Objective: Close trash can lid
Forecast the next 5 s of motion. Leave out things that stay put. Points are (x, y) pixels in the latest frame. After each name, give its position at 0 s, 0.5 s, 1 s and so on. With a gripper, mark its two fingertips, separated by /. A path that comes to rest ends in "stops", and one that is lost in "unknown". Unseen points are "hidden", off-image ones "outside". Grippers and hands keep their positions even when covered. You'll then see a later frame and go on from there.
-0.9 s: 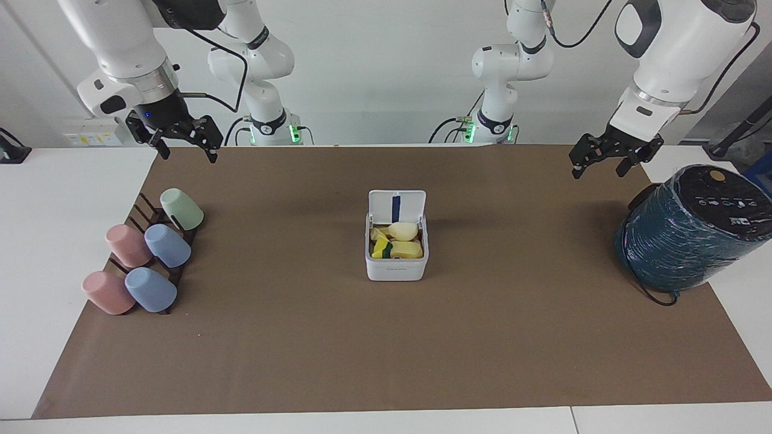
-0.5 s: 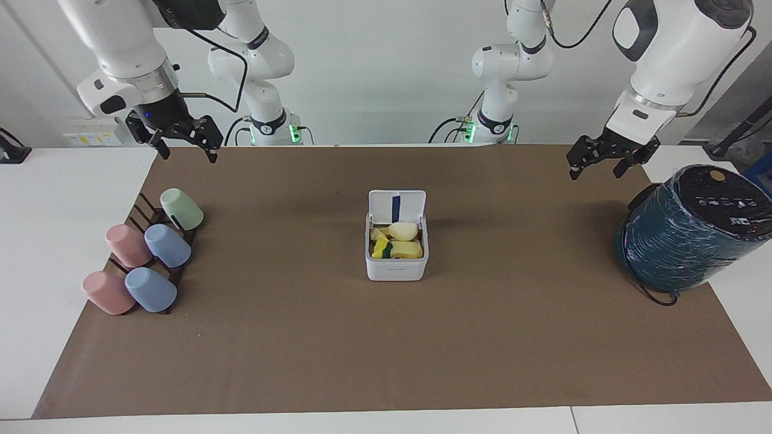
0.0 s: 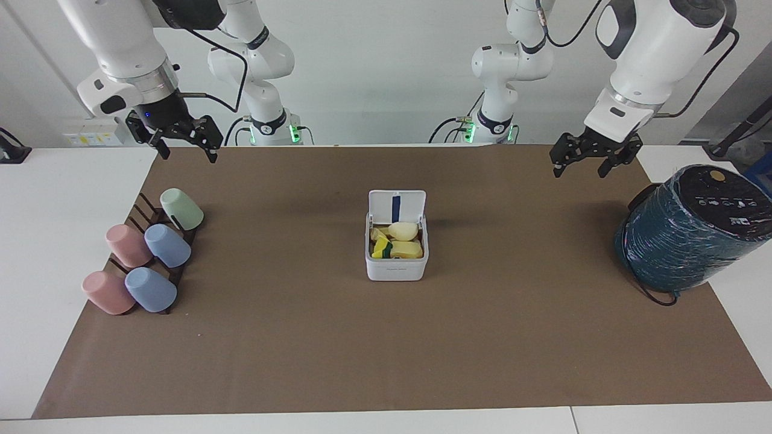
white trash can lid: (397, 206) (397, 206) (397, 206) (397, 206) (396, 213) (396, 225) (396, 234) stops
robot's left gripper: (538, 172)/(579, 173) (479, 173)/(492, 173) (435, 170)/(445, 170) (402, 184)/(407, 184) (397, 209)/(400, 209) (397, 228)/(398, 229) (392, 245)/(394, 245) (392, 247)/(394, 247) (434, 247)/(438, 247) (539, 239)/(543, 238) (607, 197)/(615, 196)

